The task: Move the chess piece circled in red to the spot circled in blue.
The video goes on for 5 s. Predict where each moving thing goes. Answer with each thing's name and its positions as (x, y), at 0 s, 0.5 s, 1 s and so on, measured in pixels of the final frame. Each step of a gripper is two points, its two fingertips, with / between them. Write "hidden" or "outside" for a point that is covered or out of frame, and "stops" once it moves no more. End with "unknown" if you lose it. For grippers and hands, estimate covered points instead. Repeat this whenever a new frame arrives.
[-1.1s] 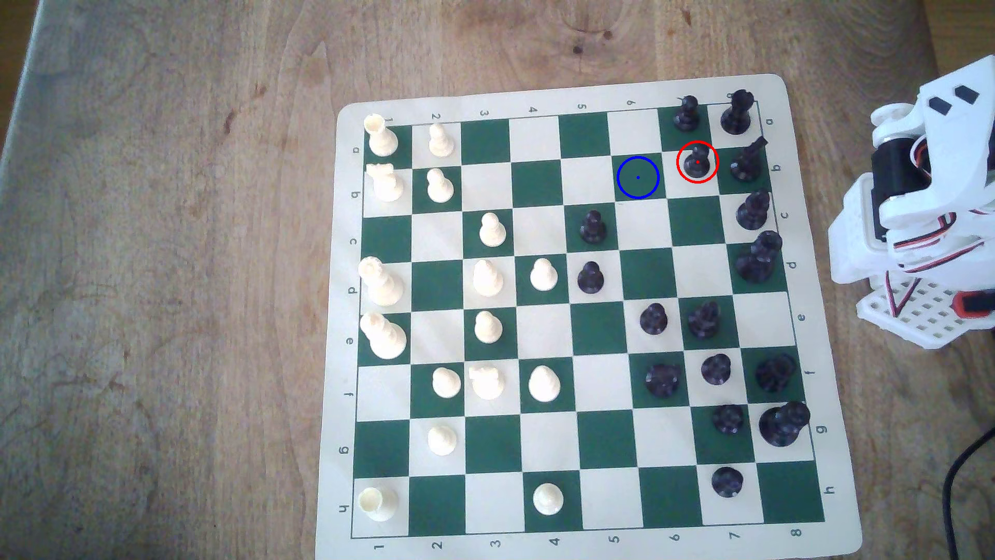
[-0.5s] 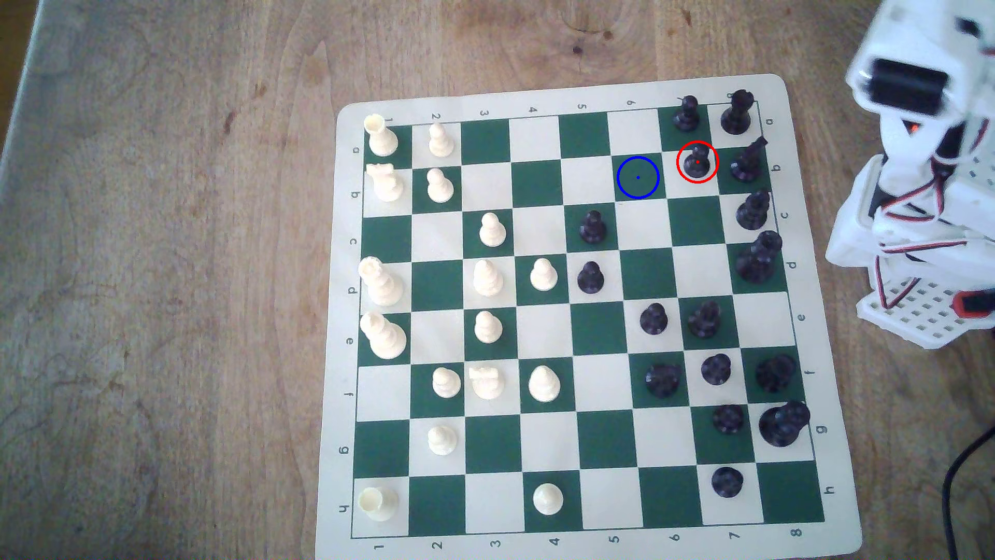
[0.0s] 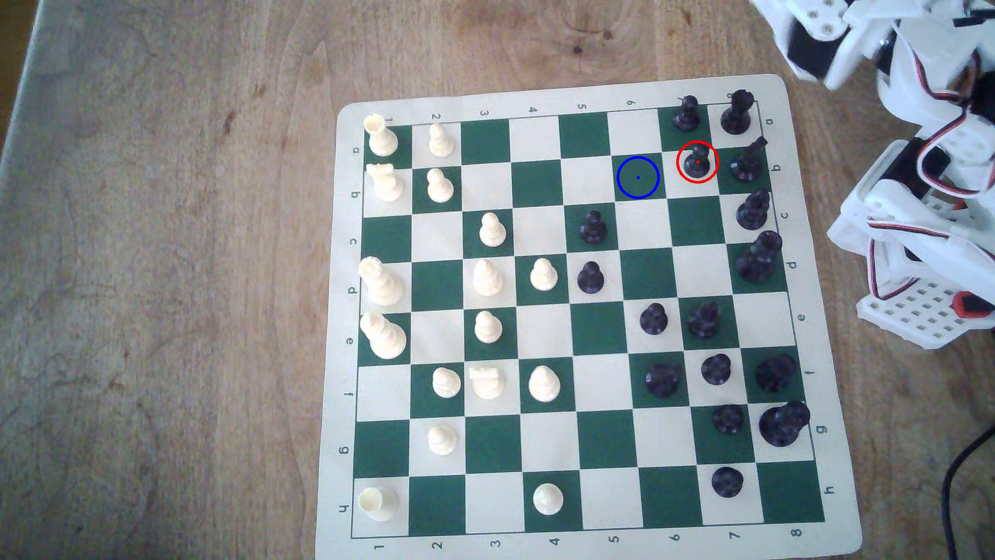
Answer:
black pawn: (696, 162) (696, 162) (696, 162) (696, 162) (696, 162) (696, 162) (692, 162) (669, 165) (647, 168) (636, 174) (635, 174)
gripper: outside (732, 85)/(732, 85) (717, 116)/(704, 131) (699, 131)/(687, 147) (697, 145)/(686, 162) (692, 147)/(683, 162) (693, 148)/(689, 155) (686, 149)/(683, 157) (646, 155)/(643, 163) (635, 158)/(632, 166) (632, 160)/(624, 181)

